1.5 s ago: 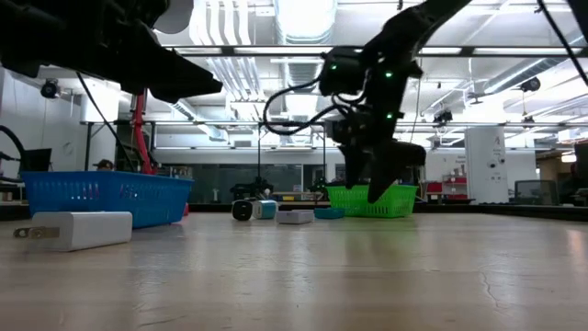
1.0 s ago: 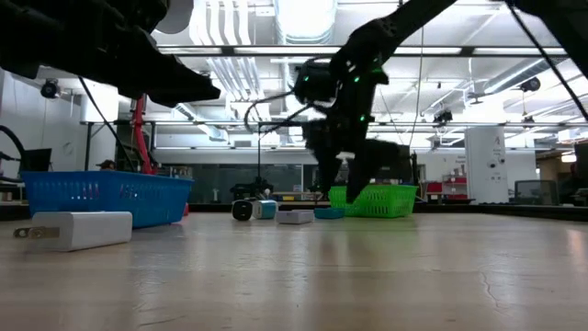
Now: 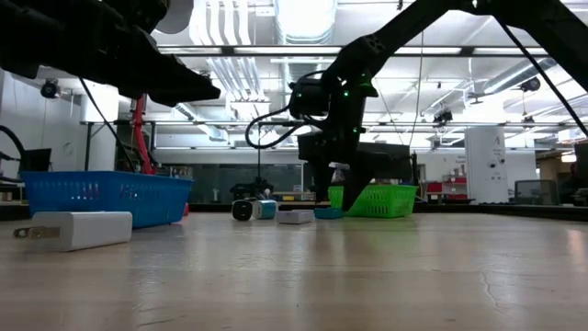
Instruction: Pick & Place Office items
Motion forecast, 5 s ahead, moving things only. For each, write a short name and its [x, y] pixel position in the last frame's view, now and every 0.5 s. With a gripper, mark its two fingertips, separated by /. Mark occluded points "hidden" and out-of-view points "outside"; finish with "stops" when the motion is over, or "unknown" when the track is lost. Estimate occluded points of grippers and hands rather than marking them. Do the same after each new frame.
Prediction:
flat teal case: [329, 213] [332, 213] [335, 213] [338, 213] [340, 213] [325, 208] [301, 197] [264, 170] [238, 134] [245, 115] [284, 125]
robot's right gripper: [345, 209]/[321, 201] [340, 210]/[316, 203] [346, 221]/[322, 215] [346, 220]/[335, 218] [345, 220]/[334, 218] [320, 211]/[313, 209] [300, 199]/[295, 196] [255, 168]/[255, 167] [227, 125]/[231, 126] [233, 108]/[239, 111] [264, 121]/[272, 124]

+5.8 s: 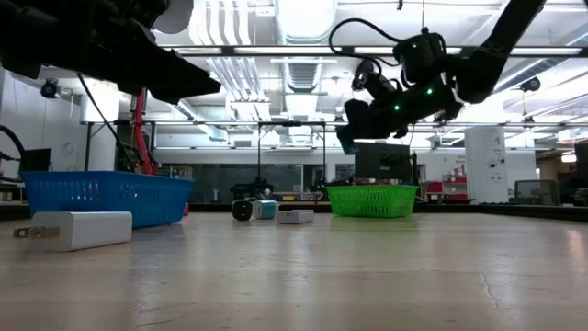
flat teal case: [346, 140] [355, 158] [364, 176] [372, 194] [373, 199] [373, 203] hidden hidden hidden hidden hidden
robot's left gripper: [219, 86]/[207, 78] [219, 86]/[206, 77] [219, 86]/[206, 78] [219, 86]/[207, 78] [219, 86]/[207, 78] [219, 86]/[207, 78] [219, 86]/[206, 78] [220, 86]/[207, 78] [219, 102]/[206, 97] [209, 112]/[195, 104] [250, 138]/[241, 145]
robot's right gripper: [338, 137]/[346, 137] [348, 159]/[355, 158] [358, 176]/[365, 176] [367, 186]/[373, 187] [369, 188]/[374, 188] [368, 189]/[377, 190] [347, 167]/[360, 170] [310, 109]/[319, 115] [294, 66]/[300, 74] [306, 77]/[309, 85] [354, 62]/[350, 73]

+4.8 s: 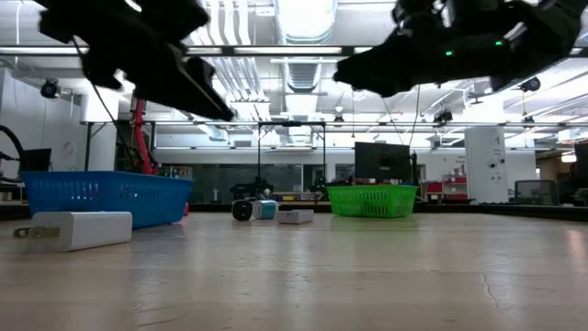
black and white charger: [243, 210] [243, 210] [243, 210] [243, 210] [242, 210] [241, 210] [241, 210] [240, 210] [238, 209] [233, 182] [226, 148]
blue plastic basket: [107, 199] [107, 199] [107, 199] [104, 196] [104, 183] [94, 189] [84, 199] stops
robot's left gripper: [232, 118]/[219, 117] [257, 159]/[248, 172] [250, 169]/[229, 188] [251, 190]/[232, 206] [250, 203]/[230, 220] [252, 198]/[235, 215] [250, 200]/[234, 216] [244, 207]/[234, 217] [241, 205]/[236, 212] [247, 199]/[243, 203] [245, 149]/[244, 150]
robot's right gripper: [334, 68]/[333, 78] [372, 68]/[365, 78] [377, 82]/[370, 90] stops

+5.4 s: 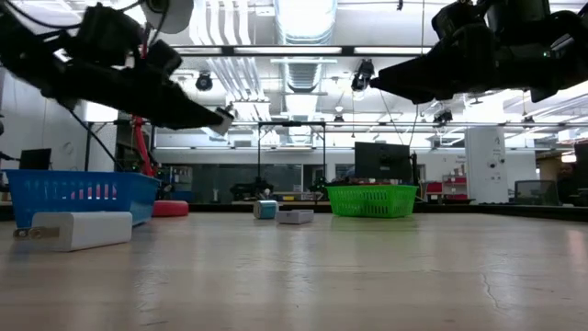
black and white charger: [220, 120] [210, 124] [199, 128] [183, 134] [161, 144] [143, 156] [127, 170] [111, 184] [105, 194] [101, 202] hidden
robot's left gripper: [222, 123]/[221, 121] [202, 119]/[200, 117] [197, 123]/[192, 120] [195, 144]/[190, 141] [172, 142]/[168, 140] [142, 158]/[137, 157] [125, 168]/[119, 167] [114, 173]/[108, 172] [101, 188]/[95, 187] [101, 189]/[93, 188] [107, 183]/[96, 180]

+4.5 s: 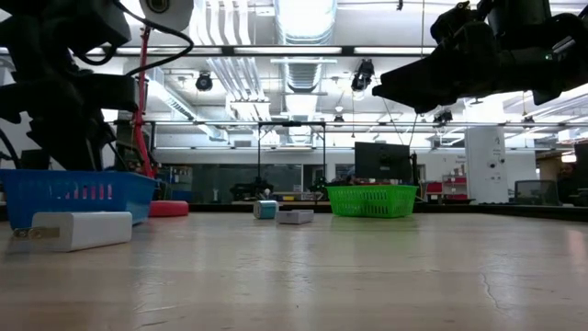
robot's left gripper: [101, 189]/[93, 188] [107, 183]/[96, 180] [176, 135]/[172, 131] [212, 102]/[212, 95] [220, 91]/[223, 84] [247, 104]/[250, 99] [264, 134]/[269, 132] [267, 150]/[272, 148] [271, 162]/[276, 162] [264, 179]/[269, 179] [266, 206]/[272, 208]

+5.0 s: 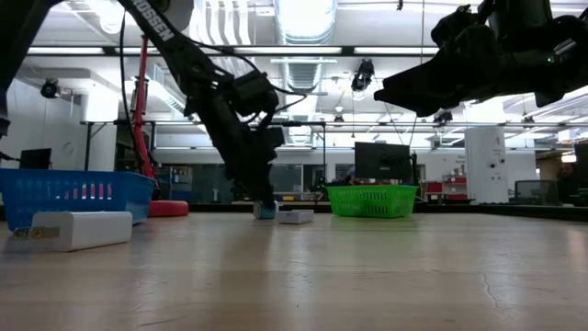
teal and white charger: [266, 210] [266, 210] [267, 210] [247, 171] [226, 132] [205, 94] [190, 107] [175, 121] [148, 129] [118, 144] [97, 162]
robot's left gripper: [266, 206]/[272, 208] [264, 216]/[268, 218] [267, 215]/[269, 217] [285, 189]/[287, 189] [255, 127]/[255, 123] [214, 101]/[211, 96] [206, 108]/[202, 103] [185, 131]/[181, 126] [155, 135]/[151, 132] [123, 153]/[120, 150] [100, 175]/[94, 172]
robot's right gripper: [381, 86]/[374, 97] [382, 87]/[374, 98] [383, 90]/[376, 101] [384, 91]/[377, 102] [384, 91]/[377, 102] [384, 90]/[377, 102] [385, 93]/[378, 105] stops

